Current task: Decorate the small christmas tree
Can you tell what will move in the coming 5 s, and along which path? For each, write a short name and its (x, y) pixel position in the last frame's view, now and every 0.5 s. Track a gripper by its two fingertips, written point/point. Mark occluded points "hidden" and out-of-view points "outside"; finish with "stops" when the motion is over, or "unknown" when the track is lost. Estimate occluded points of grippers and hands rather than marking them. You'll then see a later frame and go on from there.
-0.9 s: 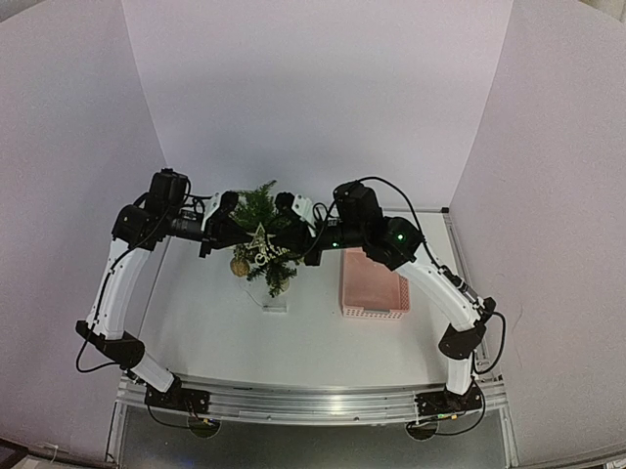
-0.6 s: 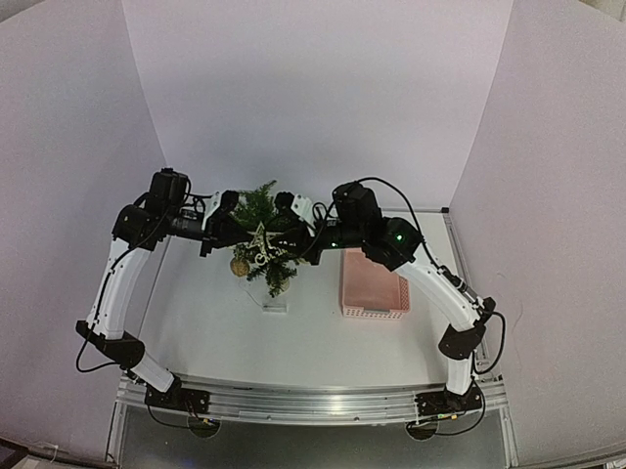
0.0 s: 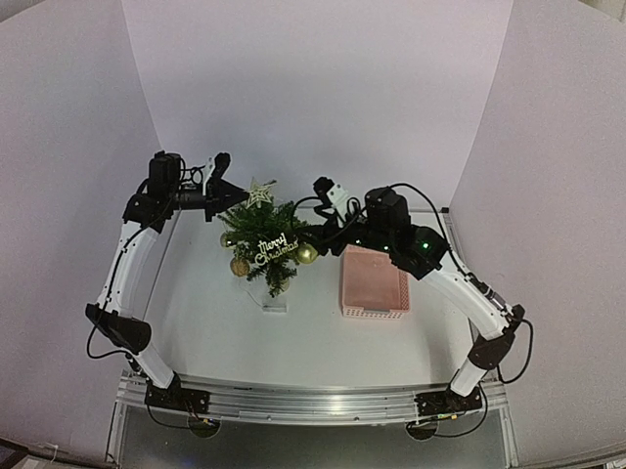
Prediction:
left gripper: (248, 193)/(248, 196) (255, 184)/(255, 188) (255, 185)/(255, 188) (255, 185)/(255, 188) (255, 187)/(255, 190) (256, 189)/(256, 193) (255, 187)/(255, 190) stops
right gripper: (314, 209)/(294, 232) (328, 206)/(308, 225) (328, 203)/(310, 222) (327, 204)/(308, 224) (326, 206)/(307, 225) stops

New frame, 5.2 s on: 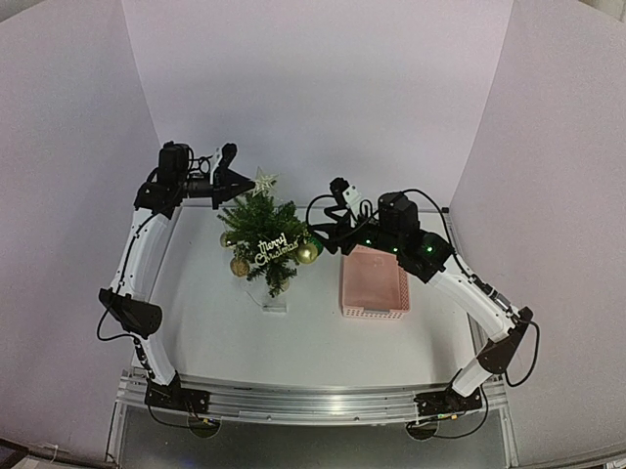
left gripper: (255, 183)/(255, 186) (257, 186)/(257, 189) (258, 185)/(258, 188) (261, 184)/(261, 188) (258, 184)/(258, 187) (259, 188)/(259, 191) (260, 192)/(260, 195) (258, 187)/(261, 197) (235, 176)/(245, 200) (205, 220)/(217, 235) (180, 276)/(194, 277)
right gripper: (324, 209)/(307, 228) (324, 209)/(307, 228) (324, 209)/(307, 228) (324, 209)/(307, 228) (324, 209)/(307, 228) (324, 211)/(307, 228) (326, 211)/(309, 229) (327, 211)/(310, 230) (350, 218)/(329, 230) (405, 255)/(387, 259) (460, 296)/(445, 292)

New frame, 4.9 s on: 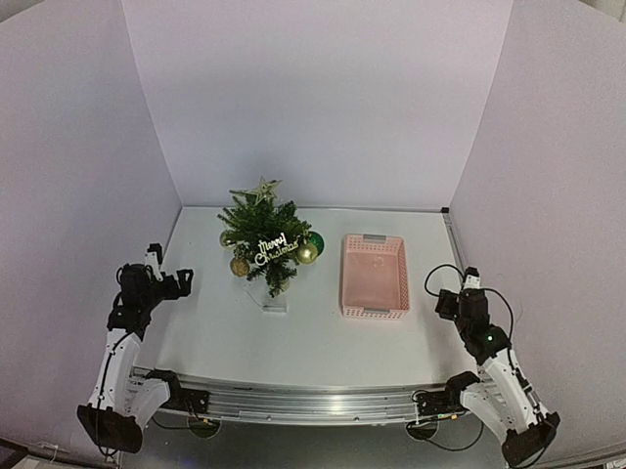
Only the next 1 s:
left gripper: (182, 271)/(193, 272) (173, 295)/(198, 297) (167, 301)/(193, 299)
right gripper: (456, 293)/(441, 290) (478, 308)/(460, 299) (468, 310)/(449, 302)

